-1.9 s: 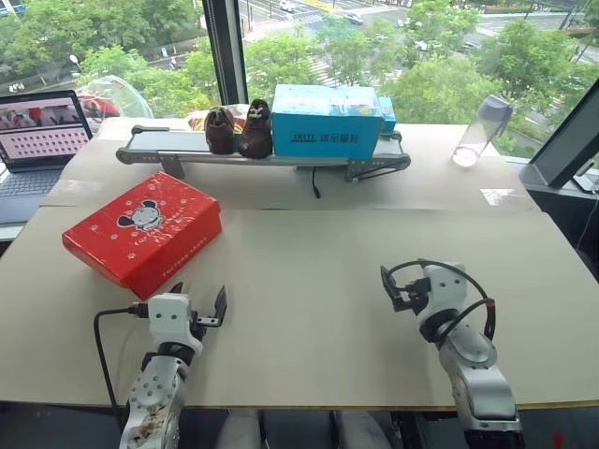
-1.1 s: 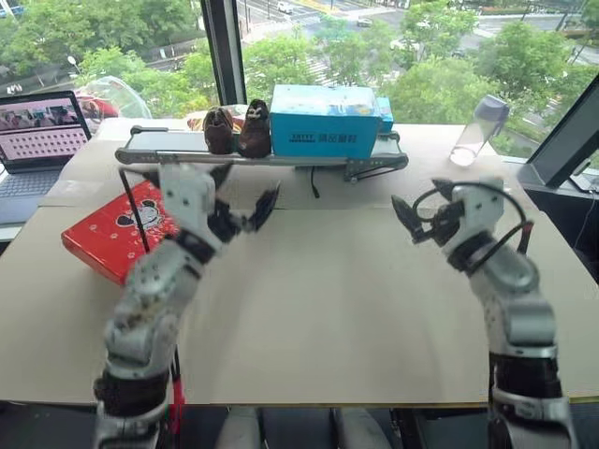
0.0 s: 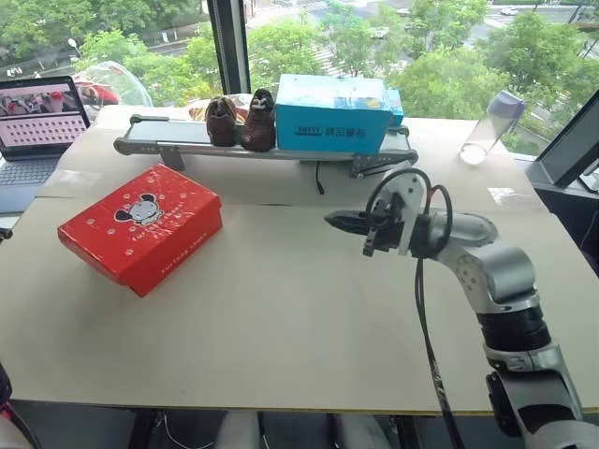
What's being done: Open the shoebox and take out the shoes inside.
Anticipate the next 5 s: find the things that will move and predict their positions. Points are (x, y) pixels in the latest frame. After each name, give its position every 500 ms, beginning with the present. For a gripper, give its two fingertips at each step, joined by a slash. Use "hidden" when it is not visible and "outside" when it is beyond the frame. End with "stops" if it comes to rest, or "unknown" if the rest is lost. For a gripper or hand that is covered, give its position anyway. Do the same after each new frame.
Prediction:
red shoebox: (141, 228) (141, 228) (212, 224) (224, 223) (233, 225) (280, 249) (310, 271) (316, 278) (316, 278) (313, 277) (297, 271)
left gripper: (8, 231)/(13, 234) (69, 230)/(75, 235) (169, 246)/(173, 249) (159, 241)/(163, 243) (184, 235)/(188, 238) (232, 256)/(235, 260) (242, 262)/(245, 265) (214, 251)/(221, 262) (191, 247)/(205, 289) (189, 232)/(197, 283) (178, 234)/(188, 286)
right gripper: (324, 218)/(329, 215) (347, 210)/(353, 208) (343, 211)/(349, 208) (306, 220)/(311, 218) (291, 236)/(294, 233) (332, 267)/(334, 262) (369, 293)/(373, 290) (400, 282)/(407, 274) (386, 289)/(401, 265) (382, 284)/(391, 272) (343, 262)/(346, 256)

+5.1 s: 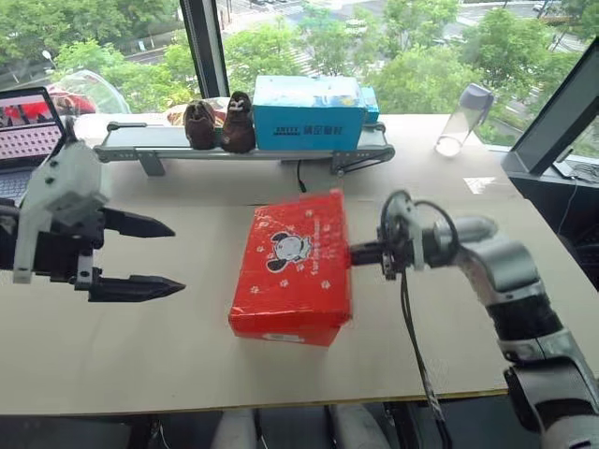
red shoebox: (294, 269) (270, 265) (261, 278) (261, 277) (262, 276) (270, 273) (276, 271) (276, 271) (276, 271) (271, 272) (284, 268)
grey canvas shoe: hidden (307, 276) (309, 273) (309, 272) (309, 271) (317, 268) (324, 259) (355, 203) (427, 263) (437, 269) hidden
grey canvas shoe: hidden (266, 268) (267, 268) (269, 267) (271, 267) (274, 265) (277, 264) (277, 264) (277, 264) (271, 265) (285, 261)
left gripper: (176, 235)/(186, 286) (161, 221)/(175, 286) (161, 217)/(178, 287) (179, 229)/(191, 288) (197, 240)/(205, 289) (196, 238)/(206, 287) (198, 236)/(209, 285) (207, 228)/(216, 277) (219, 224)/(226, 271) (204, 222)/(212, 270) (189, 230)/(198, 277)
right gripper: (335, 258)/(337, 253) (223, 225)/(228, 221) (212, 232)/(217, 227) (249, 235)/(256, 227) (286, 238)/(295, 227) (297, 233)/(302, 226) (307, 223)/(310, 218) (349, 162)/(353, 157) (424, 228)/(429, 224) (454, 166)/(488, 153) (271, 216)/(284, 206)

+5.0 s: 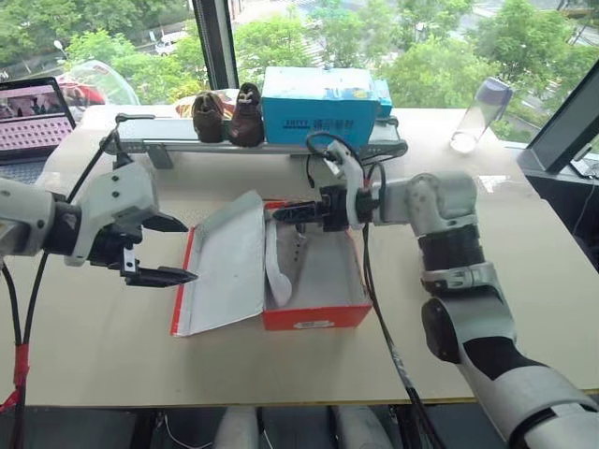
red shoebox: (284, 268) (279, 267) (280, 260) (323, 222) (332, 204) (276, 200) (264, 239) (277, 242) (279, 242) stops
grey canvas shoe: (285, 261) (282, 257) (290, 246) (306, 170) (291, 117) (213, 40) (268, 62) (380, 156) (402, 258) stops
left gripper: (189, 230)/(198, 277) (189, 230)/(200, 278) (197, 226)/(208, 273) (210, 223)/(219, 268) (213, 221)/(221, 267) (201, 227)/(212, 273) (208, 229)/(217, 274) (223, 230)/(230, 275) (239, 224)/(243, 270) (237, 207)/(244, 254) (242, 184)/(251, 229)
right gripper: (271, 216)/(284, 206) (273, 227)/(283, 220) (280, 215)/(290, 206) (309, 128)/(317, 118) (302, 68)/(312, 59) (251, 12)/(264, 10) (298, 40)/(310, 35) (383, 116)/(392, 105) (391, 228)/(400, 222) (372, 239)/(391, 225) (402, 166)/(435, 149)

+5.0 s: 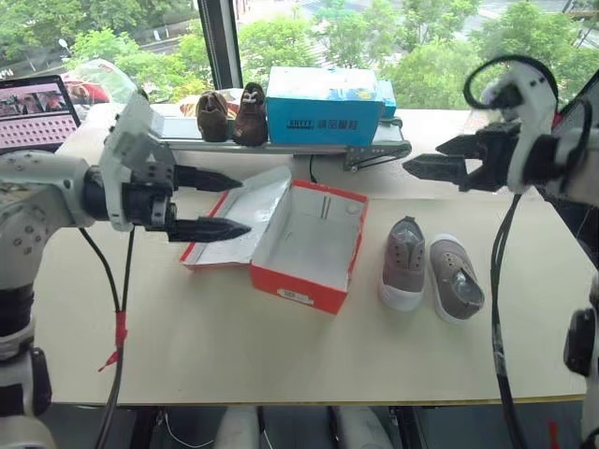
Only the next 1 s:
left gripper: (242, 184)/(251, 229) (192, 207)/(216, 229) (149, 249)/(189, 250)
right gripper: (402, 166)/(435, 149) (428, 223)/(453, 208) (450, 270)/(468, 256)

